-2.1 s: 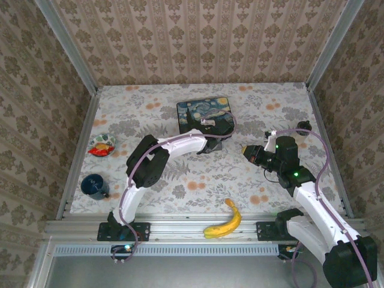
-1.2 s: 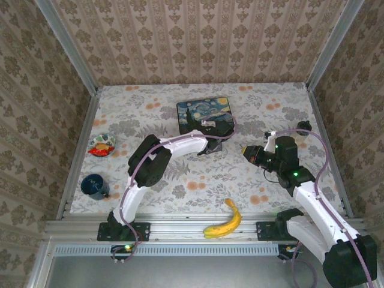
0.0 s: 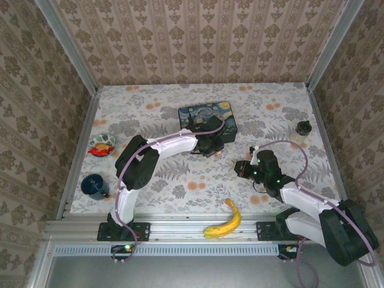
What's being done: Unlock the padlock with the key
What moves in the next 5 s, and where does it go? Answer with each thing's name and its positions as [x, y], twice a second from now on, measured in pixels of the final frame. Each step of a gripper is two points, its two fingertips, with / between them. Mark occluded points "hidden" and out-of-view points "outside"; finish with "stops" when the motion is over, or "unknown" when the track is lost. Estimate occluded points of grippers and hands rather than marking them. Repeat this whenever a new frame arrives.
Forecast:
small brass padlock: [218, 152] [222, 152] [225, 152] [226, 151] [226, 151] [226, 150] [227, 150] stops
small silver key: [233, 161] [232, 160] [231, 157] [231, 154] [232, 154] [233, 155] [232, 154] [232, 153] stops
robot's left gripper: [215, 151]/[219, 148] [221, 152]/[225, 149] [223, 151]/[227, 148] [224, 151]/[227, 148] [224, 150]/[228, 147] [224, 150]/[228, 147] stops
robot's right gripper: [235, 165]/[235, 165] [233, 162]/[233, 162] [232, 161]/[233, 161] [231, 157]/[232, 157] [235, 156]/[235, 156] [235, 157]/[235, 158] [234, 157]/[234, 157] stops

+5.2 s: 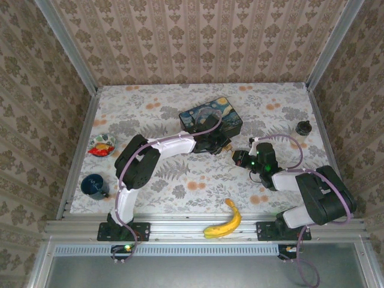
Starry Night tin box: [211, 121] [211, 121] [211, 120] [211, 119] [210, 119] [209, 118] [203, 116] [198, 115] [198, 115] [199, 119] [199, 121]
small brass padlock: [227, 147] [228, 146] [229, 146] [231, 145] [231, 144] [231, 142] [227, 138] [222, 135] [219, 137] [218, 140] [220, 140]
small silver key: [232, 151] [232, 150] [232, 149] [233, 148] [233, 147] [233, 145] [230, 140] [226, 137] [222, 139] [222, 142] [226, 142]
robot's left gripper: [226, 147]/[229, 144] [226, 147]/[229, 144] [227, 146]/[230, 143] [228, 145]/[230, 143] [229, 145]/[230, 143] [228, 143]/[229, 142] [226, 138]/[227, 138] [220, 134]/[220, 134] [219, 137]/[219, 137] [216, 145]/[216, 145] [215, 149]/[215, 149]
robot's right gripper: [233, 153]/[233, 154] [232, 153]/[232, 153] [233, 152]/[233, 153] [234, 151]/[234, 151] [234, 150]/[234, 151] [233, 149]/[234, 149] [232, 143]/[232, 143] [226, 137]/[226, 137] [224, 140]/[224, 140] [220, 149]/[221, 149] [224, 148]/[224, 148]

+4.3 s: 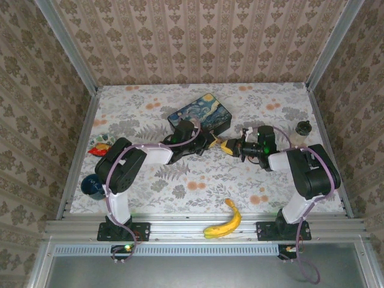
small silver key: [220, 143] [224, 142] [226, 142] [224, 144] [222, 145] [219, 146] [217, 147] [215, 147] stops
robot's left gripper: [217, 141]/[217, 141] [215, 145]/[215, 145] [223, 163]/[223, 163] [205, 152]/[217, 143] [203, 150]/[218, 141] [206, 143]/[220, 133] [201, 151]/[216, 142] [202, 153]/[215, 142] [206, 151]/[213, 144] [208, 148]/[212, 145] [201, 149]/[211, 140]
robot's right gripper: [221, 146]/[221, 146] [220, 150]/[220, 150] [228, 142]/[228, 142] [227, 144]/[227, 144] [223, 147]/[223, 148] [221, 148]/[221, 148] [219, 148]/[219, 148] [217, 149]/[217, 149] stops

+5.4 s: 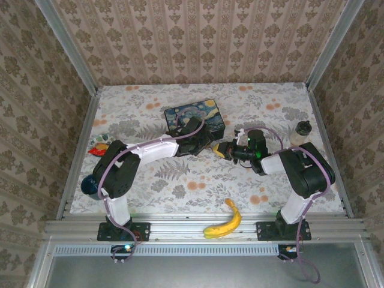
Starry Night tin box: [195, 122] [195, 122] [195, 122] [195, 122] [195, 122] [195, 122] [195, 122] [197, 124] [200, 127] stops
small brass padlock: [208, 147] [203, 149] [203, 150] hidden hidden hidden hidden hidden [217, 158] [219, 157] [222, 152]
small silver key: [211, 147] [211, 149] [211, 151] [212, 150] [214, 151] [214, 153] [214, 154] [218, 159] [223, 160] [225, 163] [228, 159]
robot's left gripper: [201, 147]/[210, 139] [201, 149]/[209, 141] [195, 151]/[205, 144] [198, 148]/[210, 144] [194, 149]/[206, 146] [198, 150]/[206, 148] [200, 149]/[205, 148] [205, 155]/[209, 153] [214, 158]/[218, 155] [216, 156]/[220, 154] [220, 152]/[223, 148]
robot's right gripper: [214, 149]/[214, 149] [214, 151]/[214, 152] [214, 152]/[214, 152] [216, 152]/[216, 152] [218, 151]/[218, 152] [218, 152]/[218, 152] [218, 152]/[218, 152] [222, 163]/[222, 163] [225, 164]/[225, 164] [230, 163]/[230, 163] [232, 161]/[232, 161]

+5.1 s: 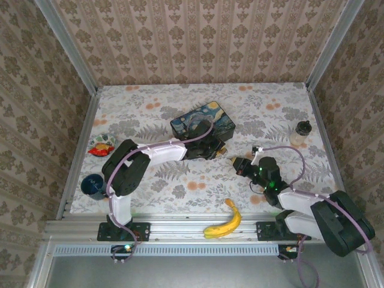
small silver key: [229, 158] [231, 154] [235, 150] [237, 148] [232, 144] [230, 140] [229, 141] [228, 144] [227, 146] [224, 151] [225, 149]
robot's left gripper: [220, 151]/[223, 147] [222, 148]/[224, 144] [227, 145]/[228, 144] [216, 141]/[223, 133] [217, 139]/[221, 138] [223, 137]/[225, 139] [228, 138]/[229, 138] [228, 138]/[228, 138] [223, 143]/[223, 143] [221, 148]/[221, 148] [222, 147]/[222, 147]
robot's right gripper: [233, 159]/[234, 159] [240, 153]/[240, 153] [238, 153]/[238, 153] [245, 151]/[245, 151] [235, 144]/[235, 144] [234, 141]/[234, 141] [234, 140]/[234, 140] [233, 140]/[234, 142] [231, 145]/[234, 145] [228, 151]/[229, 149] [223, 153]/[224, 151]

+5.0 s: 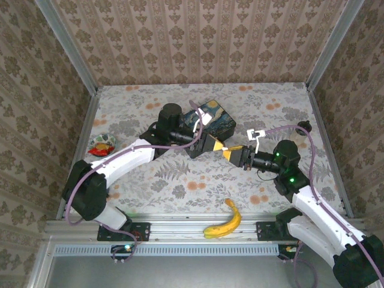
Starry Night tin box: [203, 125] [203, 125] [203, 125] [203, 125] [202, 124] [196, 119] stops
robot's left gripper: [222, 147]/[222, 147] [221, 143]/[221, 144] [215, 139]/[225, 138] [211, 152]/[227, 150] [211, 146]/[226, 142] [195, 144]/[208, 140] [199, 143]/[209, 140] [195, 147]/[204, 145] [199, 144]/[206, 142] [200, 145]/[207, 143] [204, 145]/[209, 144]
robot's right gripper: [223, 153]/[224, 151] [224, 152]/[224, 151] [242, 150]/[242, 150] [259, 158]/[259, 158] [257, 161]/[257, 161] [256, 159]/[256, 159] stops

